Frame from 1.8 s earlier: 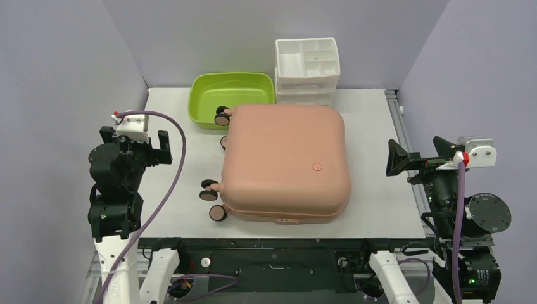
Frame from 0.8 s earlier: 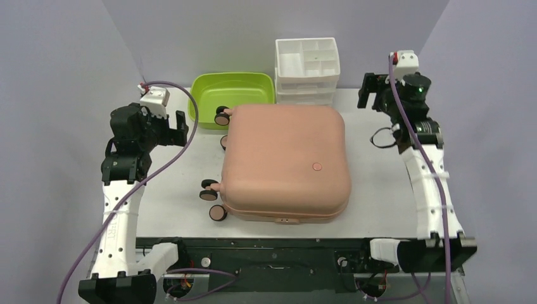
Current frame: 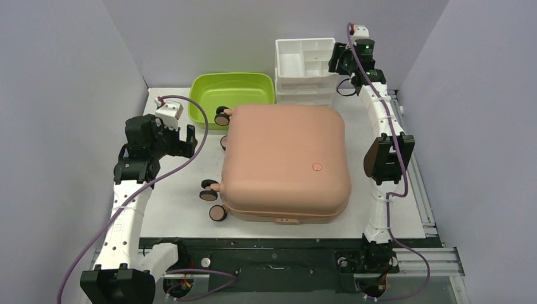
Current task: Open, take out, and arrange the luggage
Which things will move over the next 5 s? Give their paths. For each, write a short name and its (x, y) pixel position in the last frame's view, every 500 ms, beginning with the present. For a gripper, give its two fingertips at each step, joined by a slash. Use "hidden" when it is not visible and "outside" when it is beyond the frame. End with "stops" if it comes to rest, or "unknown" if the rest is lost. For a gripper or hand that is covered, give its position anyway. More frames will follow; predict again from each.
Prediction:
white drawer organizer: (307, 73) (305, 73) (317, 75) (341, 84) (369, 100) (383, 110) (390, 114) (396, 119) stops
robot's right gripper: (329, 64)/(342, 64) (330, 70)/(336, 70) (339, 73)/(342, 73) (372, 82)/(375, 83) (405, 105)/(408, 105) (423, 119)/(427, 120) (434, 123)/(438, 123) (436, 120)/(455, 118) (412, 102)/(433, 101) (375, 83)/(389, 85) (368, 88)/(376, 89)

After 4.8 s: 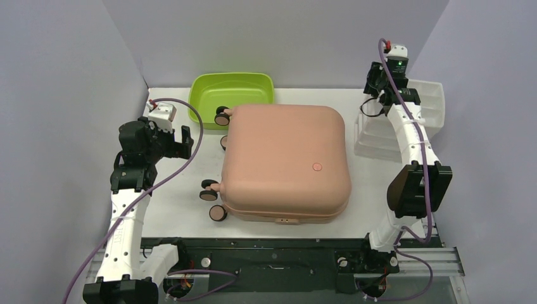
white drawer organizer: (399, 120) (399, 124) (400, 128) (404, 134) (408, 134) stops
green plastic tub: (232, 100) (232, 100) (232, 100) (232, 100) (232, 100) (232, 100) (232, 100) (230, 100) (216, 109) (201, 117) (194, 121)
robot's left gripper: (166, 134)/(193, 140) (165, 133)/(193, 139) (165, 133)/(192, 139) (164, 133)/(192, 139) (161, 132)/(189, 136) (158, 116)/(186, 119) (168, 104)/(193, 105) (172, 113)/(191, 114) (169, 128)/(185, 129) (155, 155)/(174, 154) (146, 135)/(172, 141)
robot's right gripper: (369, 86)/(380, 88) (371, 99)/(375, 99) (374, 108)/(377, 108) (378, 117)/(381, 117) (383, 117)/(386, 117) (378, 123)/(399, 120) (382, 109)/(406, 107) (373, 120)/(396, 118) (371, 121)/(394, 119) (367, 122)/(389, 119) (366, 124)/(388, 121)

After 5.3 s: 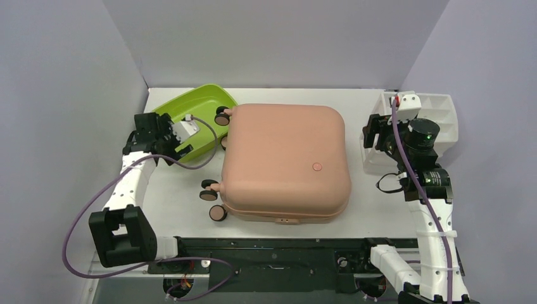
pink suitcase: (284, 163) (284, 163) (284, 163) (284, 163) (284, 163) (284, 163) (284, 163) (284, 152) (284, 141) (284, 131) (284, 131)
green plastic tub: (192, 123) (192, 123) (184, 125) (166, 133) (158, 141) stops
robot's left gripper: (162, 132)/(177, 153) (179, 146)/(185, 166) (182, 159)/(183, 161) (186, 167)/(188, 168) (184, 171)/(187, 171) (170, 157)/(195, 164) (180, 128)/(204, 137) (209, 127)/(229, 139) (225, 138)/(241, 154) (214, 115)/(234, 131) (222, 93)/(240, 103)
robot's right gripper: (365, 128)/(387, 125) (364, 130)/(385, 128) (364, 130)/(385, 127) (363, 130)/(385, 127) (359, 132)/(380, 128) (337, 159)/(354, 144) (332, 194)/(341, 169) (332, 201)/(339, 175) (328, 170)/(342, 149) (335, 130)/(358, 115) (333, 139)/(354, 128)

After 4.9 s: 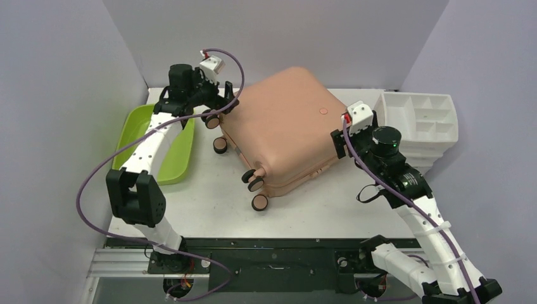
pink suitcase: (284, 131) (283, 130) (280, 125) (275, 119) (271, 115) (271, 115) (273, 115) (284, 115) (296, 116) stops
robot's left gripper: (219, 91)/(239, 101) (228, 95)/(244, 105) (227, 98)/(242, 110) (234, 111)/(247, 125) (215, 116)/(232, 124) (210, 104)/(227, 108) (213, 109)/(231, 118) (226, 117)/(243, 130) (243, 137)/(251, 153) (236, 164)/(236, 177) (236, 155)/(243, 171)
robot's right gripper: (335, 136)/(356, 124) (325, 151)/(342, 142) (327, 154)/(343, 145) (325, 126)/(342, 119) (320, 119)/(338, 113) (317, 127)/(335, 120) (318, 130)/(335, 124) (324, 105)/(343, 98) (325, 111)/(346, 101) (325, 133)/(344, 121) (325, 135)/(343, 122)

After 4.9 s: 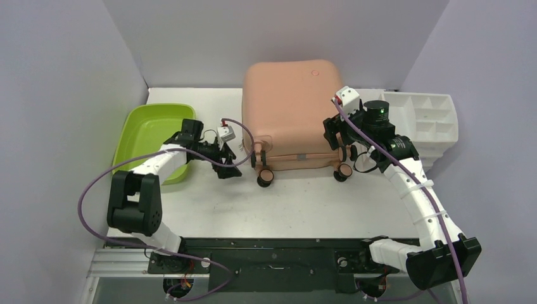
robot's left gripper: (236, 157)/(242, 173) (238, 144)/(246, 163) (245, 142)/(250, 156) (246, 143)/(249, 150) (246, 143)/(248, 153) (245, 143)/(247, 154) (240, 143)/(242, 153) (243, 143)/(245, 153) (241, 140)/(244, 151) (244, 143)/(246, 154) (244, 144)/(246, 154)
robot's right gripper: (325, 135)/(343, 122) (327, 136)/(345, 123) (328, 136)/(347, 123) (329, 136)/(348, 122) (332, 132)/(351, 118) (338, 123)/(358, 111) (339, 118)/(361, 108) stops

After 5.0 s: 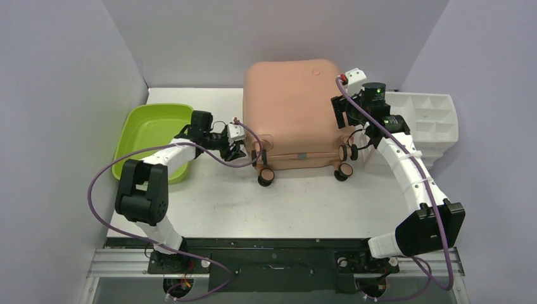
robot's left gripper: (244, 144)/(246, 154) (246, 145)/(247, 151) (246, 149)/(247, 150) (246, 152)/(246, 153) (247, 158)/(247, 160) (252, 165)/(253, 167) (258, 171)/(259, 173) (263, 176)/(263, 178) (261, 174)/(262, 176) (261, 174)/(262, 176) (257, 172)/(258, 173)
robot's right gripper: (339, 116)/(360, 107) (340, 115)/(361, 107) (344, 110)/(365, 103) (338, 108)/(359, 102) (330, 109)/(349, 103) (326, 110)/(343, 104) (325, 108)/(342, 103) (325, 107)/(342, 102) (330, 118)/(349, 111) (343, 155)/(360, 148) (342, 160)/(354, 155)

